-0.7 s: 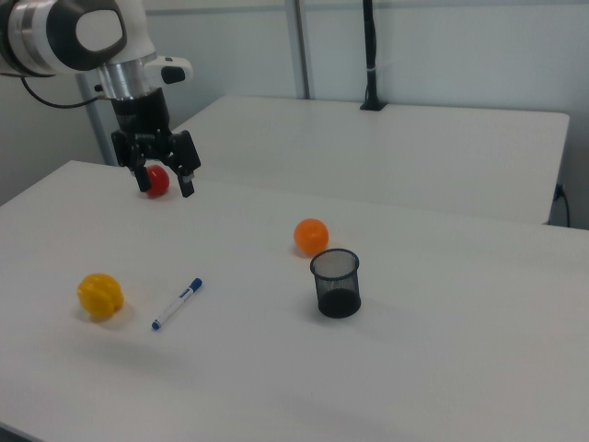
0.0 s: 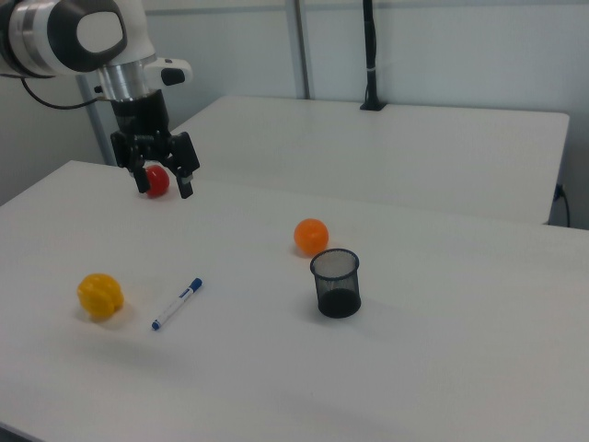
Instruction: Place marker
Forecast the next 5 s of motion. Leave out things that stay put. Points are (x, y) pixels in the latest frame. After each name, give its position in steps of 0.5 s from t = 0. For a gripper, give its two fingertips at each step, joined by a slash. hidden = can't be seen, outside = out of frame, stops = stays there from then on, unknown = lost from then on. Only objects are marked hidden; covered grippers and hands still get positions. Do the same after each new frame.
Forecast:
blue and white marker: (177, 304) (177, 304) (177, 304) (177, 304) (177, 304) (177, 304) (175, 297) (169, 277) (163, 258) (180, 246) (223, 244)
gripper: (189, 196)/(150, 192) (176, 206)/(139, 201) (188, 235)/(153, 230) (192, 270)/(160, 263) (202, 291)/(169, 285) (203, 299)/(178, 294) (196, 299)/(186, 297) (194, 298)/(188, 296) (187, 270)/(181, 269) (183, 228)/(177, 227) (243, 240)/(236, 240)

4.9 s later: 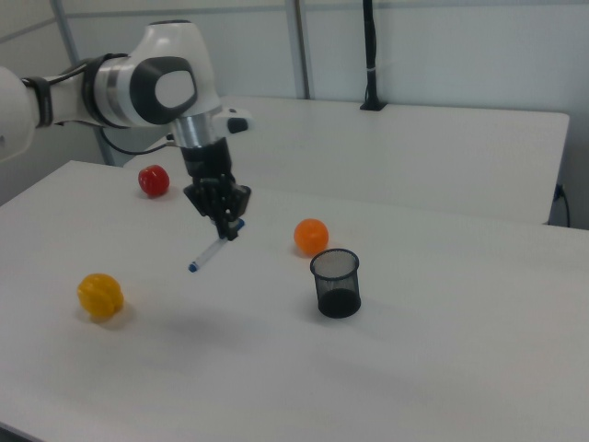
blue and white marker: (217, 246) (252, 234) (287, 222) (315, 223) (341, 228) (348, 241) (345, 253) (341, 265) (339, 273) stops
gripper: (233, 238)/(226, 237) (273, 244)/(265, 243) (304, 215)/(297, 213) (338, 198)/(331, 196) (359, 212)/(352, 209) (362, 229)/(356, 227) (360, 233)/(352, 230) (368, 235)/(337, 222) (342, 216)/(309, 205) (266, 207)/(233, 201) (201, 203)/(164, 200)

